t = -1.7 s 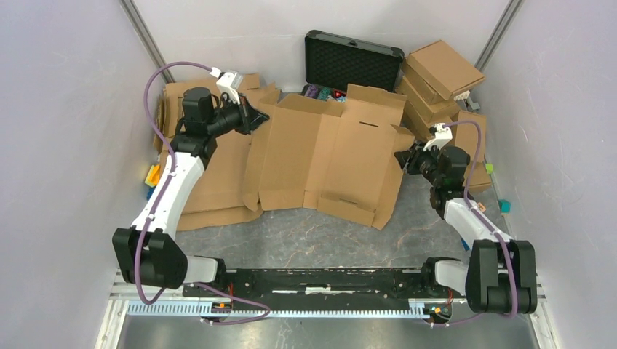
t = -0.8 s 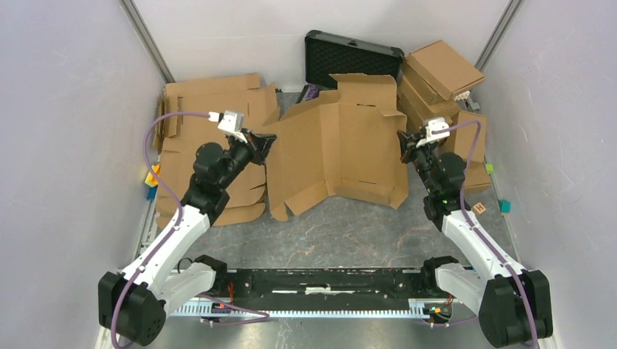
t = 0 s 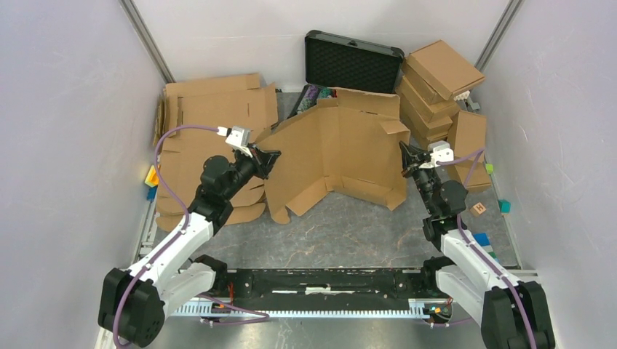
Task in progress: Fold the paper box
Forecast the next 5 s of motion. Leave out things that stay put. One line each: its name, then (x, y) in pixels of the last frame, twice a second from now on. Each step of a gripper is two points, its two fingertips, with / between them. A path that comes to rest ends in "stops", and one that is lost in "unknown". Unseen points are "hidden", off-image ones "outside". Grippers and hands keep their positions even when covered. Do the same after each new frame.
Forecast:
brown cardboard box blank: (335, 153) (339, 151) (342, 148) (348, 154) (347, 158) stops
robot's left gripper: (279, 151)/(279, 151) (280, 138)/(280, 138) (285, 152)/(285, 152) (288, 161)/(288, 161) (287, 163)/(287, 163) (286, 164)/(286, 164) (286, 164)/(286, 164) (287, 164)/(287, 164) (288, 166)/(288, 166) (291, 168)/(291, 168) (292, 170)/(292, 170)
robot's right gripper: (401, 141)/(401, 141) (393, 126)/(393, 126) (390, 145)/(398, 142) (382, 158)/(406, 152) (384, 170)/(409, 167) (381, 184)/(405, 181) (377, 194)/(402, 188) (372, 200)/(395, 191) (369, 197)/(393, 189) (368, 192)/(390, 187) (370, 200)/(394, 193)

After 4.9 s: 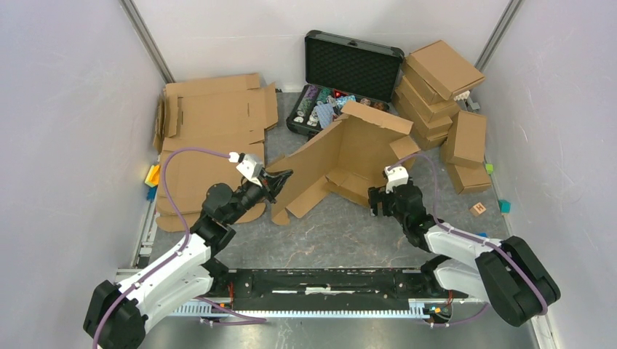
robot's right gripper: (370, 199)/(394, 192) (367, 202)/(390, 192) (366, 195)/(391, 188) (369, 188)/(393, 183) (362, 192)/(385, 185) (361, 201)/(383, 192) (358, 204)/(380, 192) (356, 203)/(378, 192) (354, 199)/(377, 191) (350, 200)/(373, 192) (355, 194)/(379, 189)

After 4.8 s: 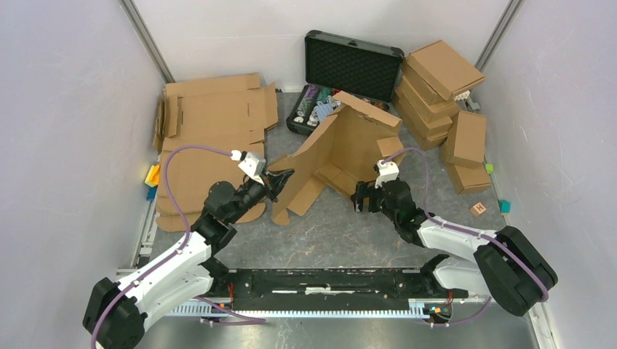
robot's right gripper: (352, 195)/(376, 190) (356, 191)/(381, 188) (363, 184)/(389, 182) (366, 189)/(393, 189) (356, 198)/(383, 195) (358, 195)/(386, 193) (368, 202)/(394, 199) (367, 188)/(393, 182) (374, 187)/(402, 181) (369, 192)/(395, 183) (366, 199)/(391, 189)

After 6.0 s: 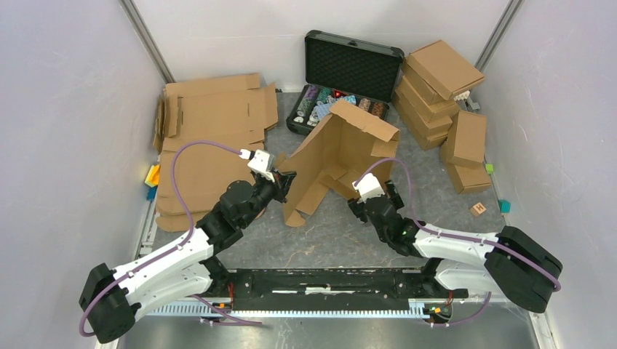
brown cardboard box blank: (339, 156) (342, 155) (347, 154) (350, 151) (352, 146) (353, 143) (355, 144) (347, 145) (341, 148) (339, 151) (337, 151)
robot's left gripper: (296, 172)/(296, 172) (296, 172)/(296, 172) (297, 175)/(297, 175) (298, 171)/(298, 171) (298, 169)/(298, 169) (300, 166)/(300, 166) (302, 166)/(302, 166) (300, 164)/(300, 164) (290, 160)/(290, 160) stops
robot's right gripper: (362, 203)/(386, 191) (362, 206)/(384, 192) (359, 206)/(382, 192) (360, 203)/(384, 191) (396, 177)/(422, 177) (399, 153)/(421, 152) (397, 135)/(419, 132) (392, 140)/(401, 137) (374, 157)/(386, 153) (369, 168)/(393, 160) (364, 180)/(387, 168)

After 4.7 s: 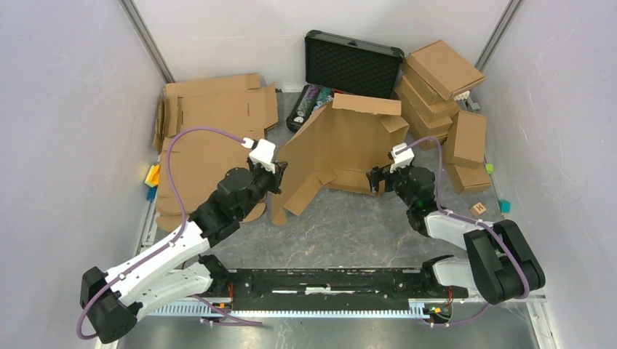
brown cardboard box blank: (338, 151) (336, 151) (333, 149) (331, 148) (332, 147) (332, 146) (331, 143) stops
robot's right gripper: (367, 173)/(390, 163) (364, 183)/(386, 170) (359, 187)/(379, 171) (357, 190)/(375, 172) (352, 186)/(373, 171) (347, 186)/(368, 172) (346, 184)/(366, 171) (347, 183)/(367, 171) (354, 171)/(368, 166) (357, 166)/(371, 165) (358, 154)/(374, 154)

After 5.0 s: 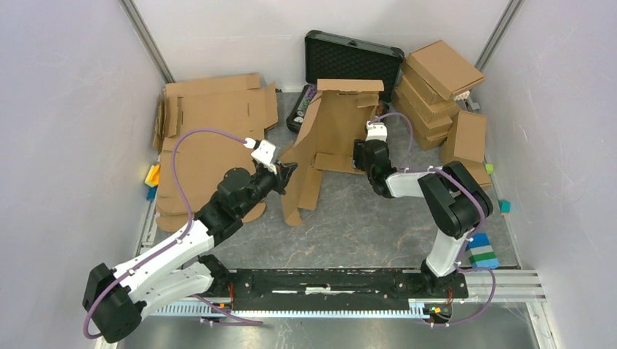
brown cardboard box blank: (330, 140) (330, 144) (331, 148) (330, 150) (331, 150) (332, 150) (333, 150) (336, 149) stops
robot's left gripper: (296, 163)/(296, 163) (299, 166)/(299, 166) (295, 175)/(295, 175) (297, 177)/(297, 177) (294, 183)/(294, 183) (297, 180)/(297, 180) (298, 177)/(298, 177) (299, 176)/(299, 176) (305, 174)/(305, 174) (308, 174)/(308, 174) (303, 172)/(303, 172)
robot's right gripper: (358, 154)/(374, 154) (357, 162)/(377, 162) (352, 166)/(376, 165) (352, 166)/(376, 166) (363, 172)/(381, 170) (365, 183)/(365, 183) (347, 175)/(347, 175) (345, 163)/(345, 163) (349, 161)/(349, 161) (345, 163)/(345, 163) (343, 177)/(348, 172)

